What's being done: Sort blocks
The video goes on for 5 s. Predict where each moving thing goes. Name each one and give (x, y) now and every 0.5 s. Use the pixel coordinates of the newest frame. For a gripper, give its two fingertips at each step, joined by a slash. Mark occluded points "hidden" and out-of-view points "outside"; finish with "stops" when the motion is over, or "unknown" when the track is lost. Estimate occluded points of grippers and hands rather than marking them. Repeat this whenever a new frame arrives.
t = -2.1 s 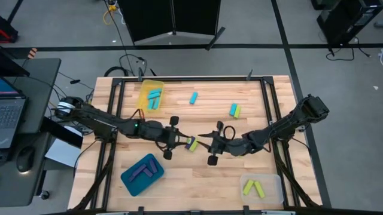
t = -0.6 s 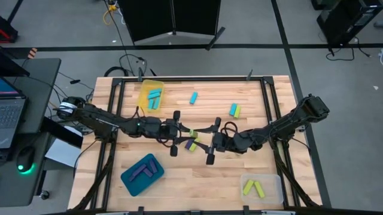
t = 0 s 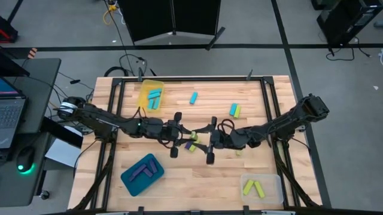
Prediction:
lime green block: (194, 135) (196, 137) (202, 137) (214, 144) hidden hidden hidden hidden (261, 188) stops
robot's left gripper: (196, 134)/(196, 139) (199, 136)/(198, 141) (198, 136)/(197, 145) (188, 143)/(188, 149) (183, 152)/(182, 156) (182, 151)/(182, 155) (181, 155)/(180, 160) (181, 156)/(180, 160) (177, 160)/(176, 164) (179, 155)/(178, 159) (180, 151)/(179, 155)
robot's right gripper: (190, 142)/(192, 131) (191, 139)/(192, 134) (196, 137)/(197, 132) (213, 152)/(215, 146) (237, 171)/(239, 167) (246, 185)/(249, 181) (254, 186)/(256, 182) (256, 186)/(260, 178) (246, 155)/(247, 152) (233, 116)/(233, 116) (233, 109)/(233, 109)

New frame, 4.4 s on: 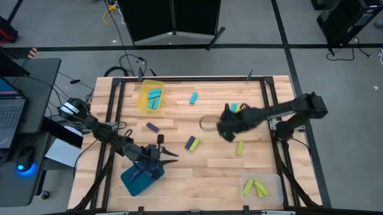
light blue block: (233, 109) hidden hidden hidden hidden hidden hidden (205, 125) (201, 128) stops
robot's left gripper: (179, 156)/(178, 161) (179, 152)/(179, 156) (180, 151)/(180, 155) (180, 150)/(180, 154) (180, 150)/(180, 154) (180, 150)/(180, 154) (184, 140)/(184, 141) (186, 130)/(186, 133) (191, 125)/(193, 132) (192, 123)/(194, 129) (198, 126)/(199, 131)
robot's right gripper: (232, 122)/(233, 121) (233, 108)/(233, 108) (233, 109)/(233, 108) (229, 114)/(229, 113) (219, 122)/(221, 120) (224, 126)/(230, 120) (222, 127)/(224, 124) (207, 130)/(208, 126) (204, 131)/(205, 127) (203, 131)/(203, 127) (202, 128)/(203, 124)

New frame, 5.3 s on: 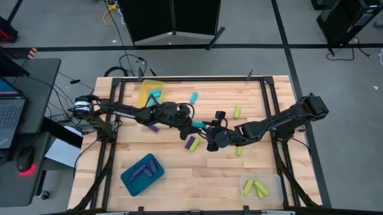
light blue block: (199, 125) (199, 124) (198, 124) (175, 107) (153, 94) stops
robot's left gripper: (200, 127)/(201, 130) (200, 125)/(201, 128) (199, 126)/(199, 127) (178, 109)/(179, 111) (155, 93)/(156, 94) (152, 93)/(153, 94) (150, 89)/(154, 93) (160, 102)/(162, 107) (168, 122)/(168, 128) (168, 132)/(168, 138) (177, 138)/(177, 140)
robot's right gripper: (202, 127)/(203, 123) (202, 128)/(203, 124) (202, 128)/(203, 124) (209, 121)/(212, 116) (209, 117)/(211, 113) (208, 116)/(210, 112) (208, 116)/(210, 113) (207, 124)/(208, 121) (222, 124)/(224, 122) (221, 126)/(222, 124) (231, 147)/(234, 144)

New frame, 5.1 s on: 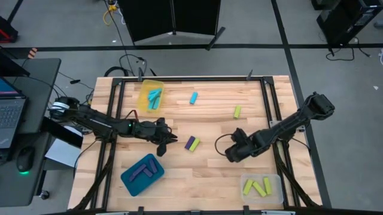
lime green block: hidden hidden hidden (242, 160) hidden hidden hidden hidden (253, 191) stops
robot's left gripper: (177, 138)/(178, 141) (178, 137)/(178, 140) (178, 137)/(178, 140) (177, 132)/(177, 134) (176, 131)/(177, 134) (175, 132)/(176, 134) (175, 132)/(176, 134) (176, 135)/(177, 137) (190, 145)/(190, 148) (187, 137)/(190, 143) (186, 135)/(188, 141)
robot's right gripper: (233, 150)/(238, 147) (237, 148)/(245, 145) (240, 146)/(244, 145) (233, 152)/(236, 150) (257, 184)/(261, 183) (253, 184)/(257, 183) (252, 186)/(259, 182) (260, 176)/(264, 173) (237, 147)/(237, 147) (231, 142)/(231, 142) (229, 143)/(230, 143)

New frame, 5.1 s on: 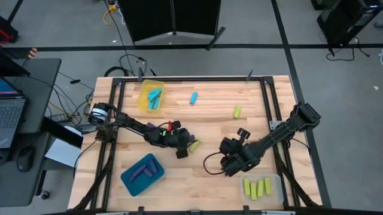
purple block: (189, 141) (184, 141) (181, 143) (182, 142) (183, 141) (184, 141) hidden hidden hidden hidden hidden
robot's left gripper: (187, 135)/(188, 142) (182, 139)/(182, 140) (171, 152)/(171, 152) (178, 141)/(177, 143) (181, 136)/(180, 143) (183, 138)/(183, 145) (181, 138)/(181, 142) (166, 153)/(164, 157) (146, 164)/(144, 168) (148, 168)/(146, 172) (147, 168)/(145, 176)
robot's right gripper: (229, 143)/(229, 143) (228, 143)/(228, 143) (226, 142)/(226, 142) (221, 141)/(221, 141) (218, 141)/(219, 140) (218, 141)/(218, 140) stops

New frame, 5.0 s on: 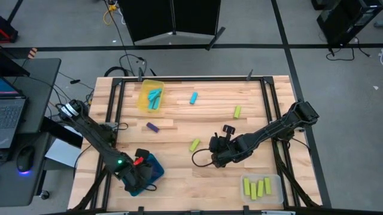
light blue block: (193, 98) (193, 98) (193, 98) (193, 98) (193, 98) (193, 98) (195, 98) (203, 105) (221, 121) (270, 166) (268, 171)
robot's left gripper: (147, 168)/(145, 176) (166, 147)/(165, 147) (184, 107)/(184, 107) (190, 100)/(191, 102) (189, 93)/(194, 98) (188, 95)/(194, 100) (186, 94)/(191, 100) (188, 96)/(190, 101) (187, 98)/(187, 98) (187, 97)/(187, 97) (196, 104)/(196, 104)
robot's right gripper: (216, 143)/(216, 142) (208, 140)/(209, 140) (213, 130)/(213, 130) (214, 128)/(214, 127) (214, 128)/(214, 128) (213, 128)/(214, 127) (213, 128)/(214, 127) (213, 128)/(214, 128) (213, 129)/(213, 128) (214, 129)/(214, 129) (227, 134)/(227, 133)

